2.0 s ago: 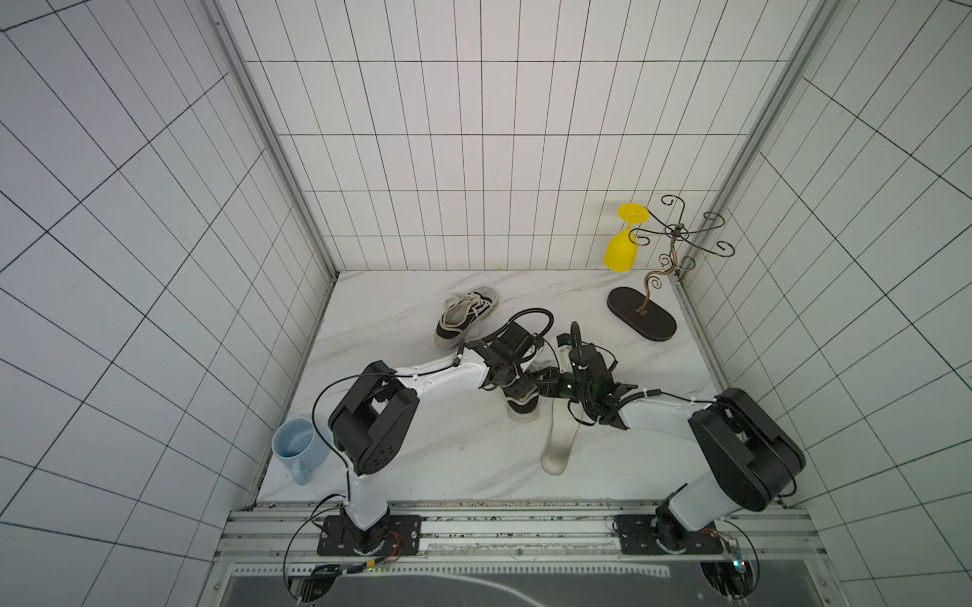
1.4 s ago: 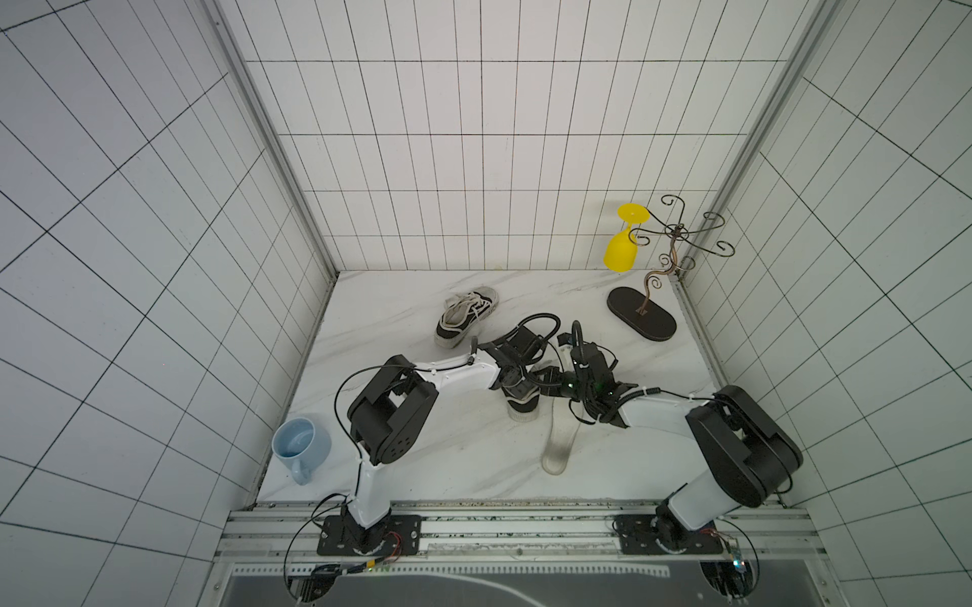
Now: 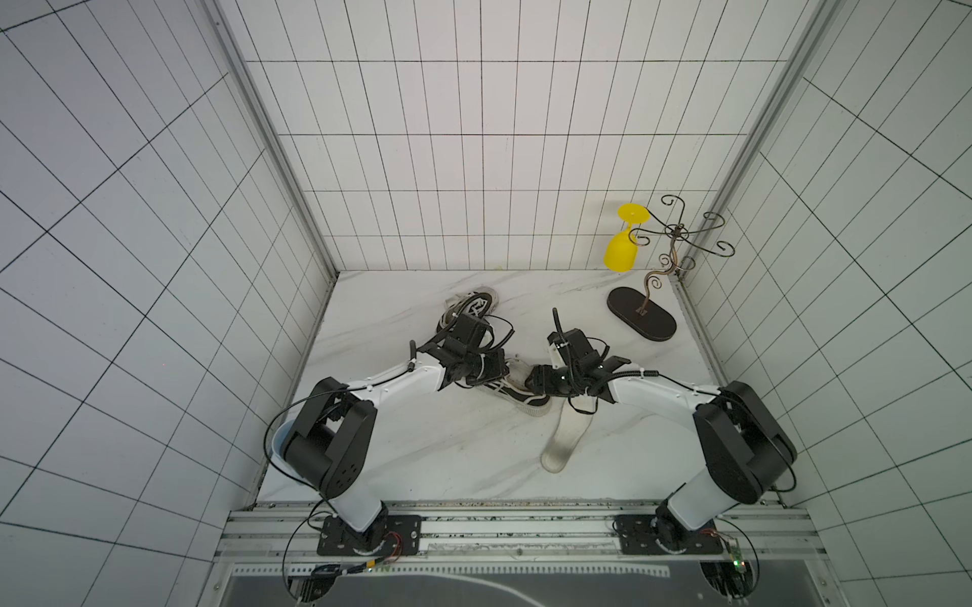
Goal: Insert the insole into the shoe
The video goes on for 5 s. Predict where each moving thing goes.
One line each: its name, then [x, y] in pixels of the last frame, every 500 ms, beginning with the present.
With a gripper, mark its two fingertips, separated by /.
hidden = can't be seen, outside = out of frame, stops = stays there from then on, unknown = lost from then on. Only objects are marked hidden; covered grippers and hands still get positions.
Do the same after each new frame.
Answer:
robot's left gripper: [508, 371]/[508, 371] [507, 364]/[507, 364] [488, 367]/[488, 367] [480, 372]/[480, 372] [494, 381]/[494, 381] [478, 377]/[478, 377] [482, 374]/[484, 374] [475, 365]/[488, 363] [538, 385]/[554, 392] [543, 422]/[557, 430] [557, 424]/[562, 427]
robot's right gripper: [526, 383]/[546, 385] [532, 388]/[548, 389] [535, 375]/[551, 375] [534, 373]/[552, 373] [538, 372]/[552, 371] [536, 371]/[546, 370] [527, 373]/[545, 375] [526, 353]/[547, 355] [584, 352]/[605, 361] [600, 369]/[620, 381] [600, 366]/[620, 378]

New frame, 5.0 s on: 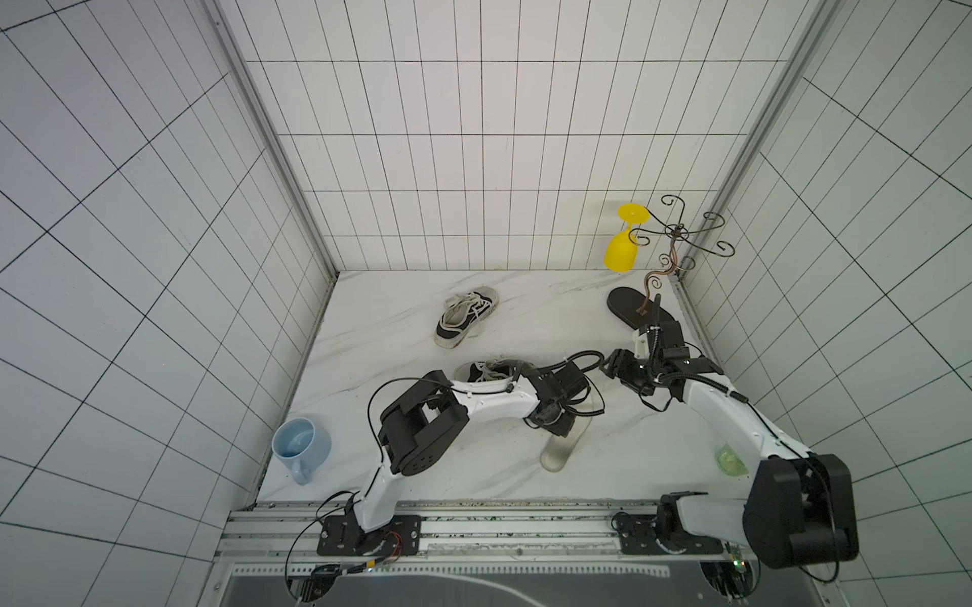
white insole: [566, 429] [566, 415] [563, 391] [562, 385] [558, 400] [551, 408] [547, 400] [546, 387] [553, 383] stops
robot's left gripper: [557, 424]/[562, 427] [563, 426]/[563, 426] [561, 373]/[561, 373] [551, 362]/[562, 361] [529, 349]/[542, 360] [529, 359]/[539, 371] [533, 372]/[536, 375] [525, 369]/[525, 369] [531, 363]/[531, 363] stops
robot's right gripper: [600, 366]/[620, 378] [604, 368]/[624, 379] [575, 370]/[589, 380] [572, 369]/[572, 369] [559, 398]/[560, 398] [557, 403]/[558, 403] [554, 406]/[555, 406] [542, 388]/[564, 367] [538, 388]/[569, 362] stops

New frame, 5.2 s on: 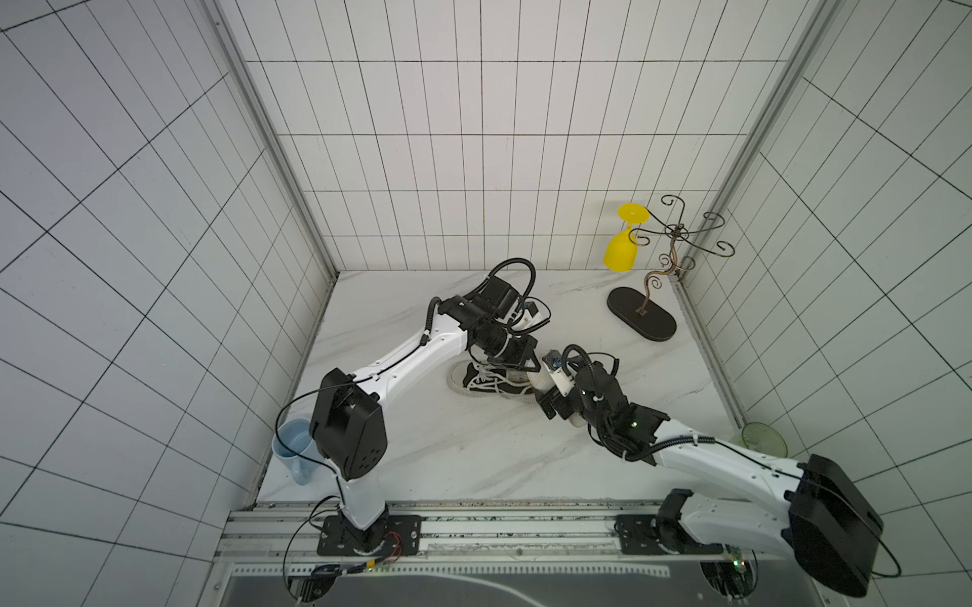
white insole: [554, 390] [554, 384] [553, 387] [553, 389] [555, 388] [556, 384] [559, 384] [557, 385] [556, 384] [564, 381] [574, 377]
robot's left gripper: [539, 370]/[539, 370] [535, 373]/[535, 373] [531, 380]/[531, 380] [530, 381]/[530, 381] [530, 384]/[530, 384] [533, 369]/[533, 369] [531, 371]/[531, 371] [530, 368]/[530, 368] [517, 347]/[529, 350] [482, 358]/[500, 359] [484, 368]/[502, 372]
robot's right gripper: [535, 387]/[565, 360] [539, 388]/[562, 363] [535, 399]/[558, 373] [532, 396]/[552, 370] [530, 395]/[548, 362] [531, 394]/[545, 369] [534, 388]/[547, 365] [537, 381]/[544, 371] [540, 379]/[546, 371] [548, 376]/[554, 369] [553, 371]/[559, 366]

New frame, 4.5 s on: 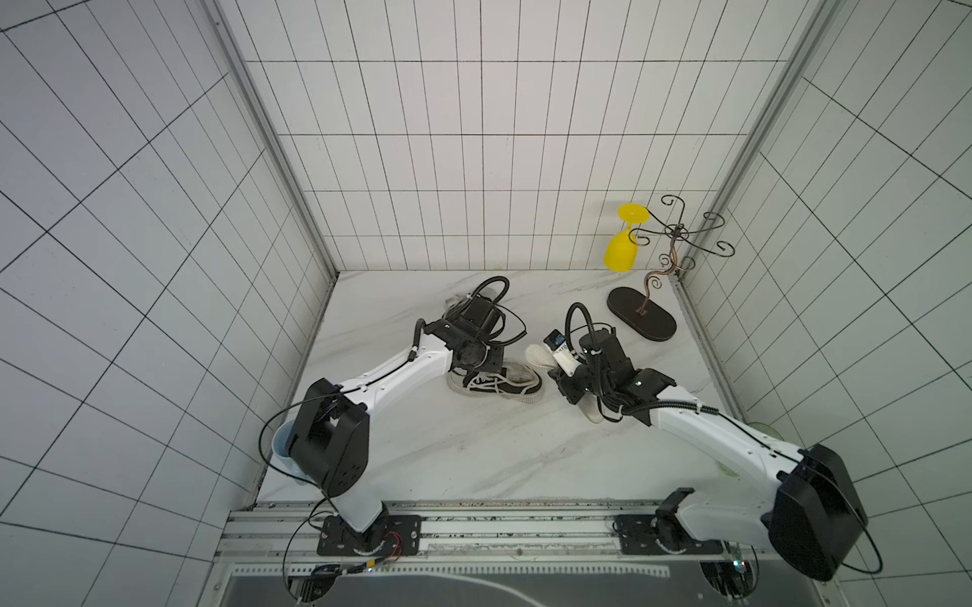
black sneaker with white laces: [495, 378] [495, 378] [495, 378] [495, 378] [495, 378] [495, 378] [492, 378] [501, 375] [509, 375] [524, 388] [528, 392]
white insole: [565, 381] [574, 376] [583, 372] [586, 366] [592, 363] [592, 363] [592, 363] [592, 366] [569, 390] [569, 398] [584, 375]
robot's left gripper: [483, 360]/[500, 361] [485, 367]/[503, 371] [500, 366]/[514, 369] [502, 374]/[517, 378] [508, 376]/[522, 379] [502, 378]/[513, 382] [505, 375]/[505, 375] [505, 360]/[505, 360] [513, 362]/[513, 362] [528, 364]/[528, 364] [525, 364]/[525, 364]
robot's right gripper: [549, 374]/[554, 368] [553, 371]/[559, 366] [567, 361]/[575, 356] [576, 354]/[583, 351] [581, 350]/[589, 347] [581, 350]/[589, 347] [581, 351]/[589, 348] [579, 355]/[585, 352] [552, 384]/[556, 380] [553, 395]/[557, 392] [568, 378]/[573, 376]

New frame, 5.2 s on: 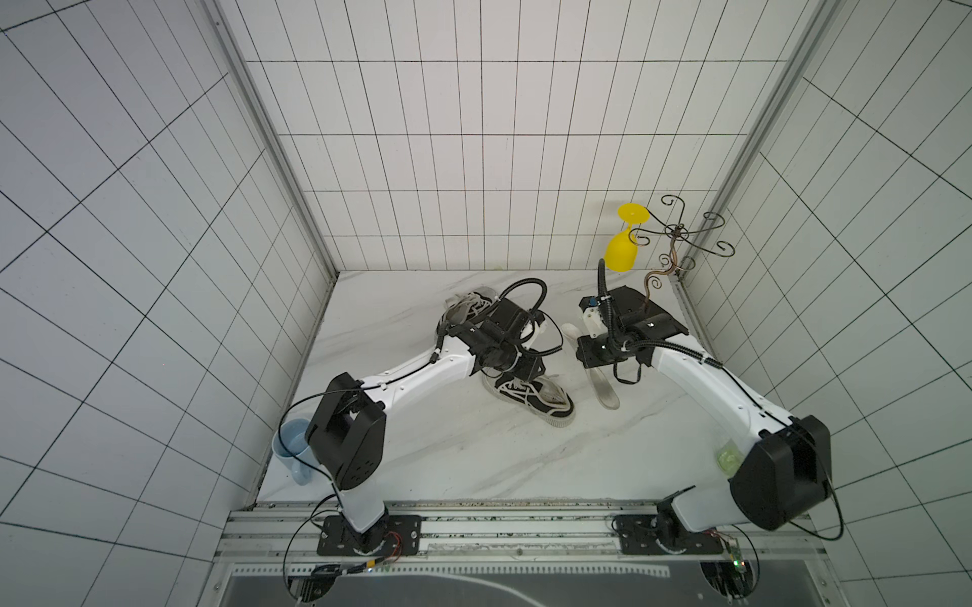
white insole: [591, 364] [610, 360] [609, 358] [610, 357] [608, 369] [598, 389] [584, 411] [575, 405] [567, 389] [561, 384] [558, 383]
robot's left gripper: [535, 369]/[543, 372] [538, 392]/[549, 398] [532, 388]/[544, 395] [535, 393]/[535, 393] [531, 376]/[531, 376] [536, 374]/[536, 374] [542, 374]/[542, 374] [550, 375]/[550, 375] [551, 373]/[551, 373] [548, 364]/[548, 364] [541, 367]/[541, 367]
robot's right gripper: [578, 356]/[583, 355] [599, 348]/[605, 348] [597, 346]/[603, 346] [597, 344]/[603, 344] [599, 353]/[604, 353] [577, 384]/[581, 383] [566, 412]/[571, 410] [565, 406]/[571, 405] [551, 387]/[558, 384] [539, 380]/[554, 372] [541, 374]/[561, 362]

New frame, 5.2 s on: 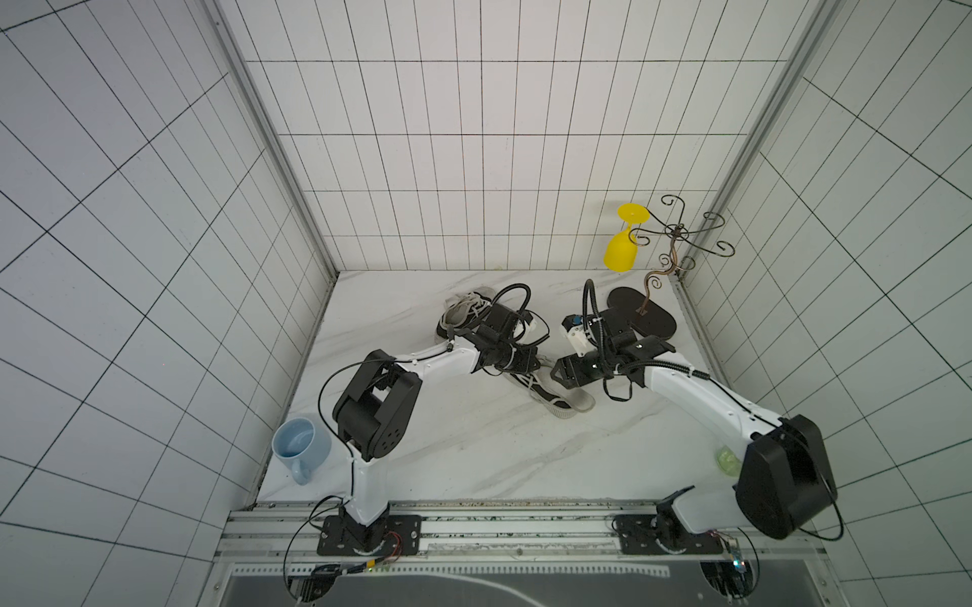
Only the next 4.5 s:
robot's right gripper: [551, 376]/[572, 368] [569, 401]/[579, 401] [571, 396]/[576, 396] [560, 369]/[564, 369] [567, 377]/[581, 377] [575, 393]/[578, 394] [563, 388]/[566, 389] [553, 395]/[571, 394] [570, 382]/[592, 381] [569, 381]/[587, 381]

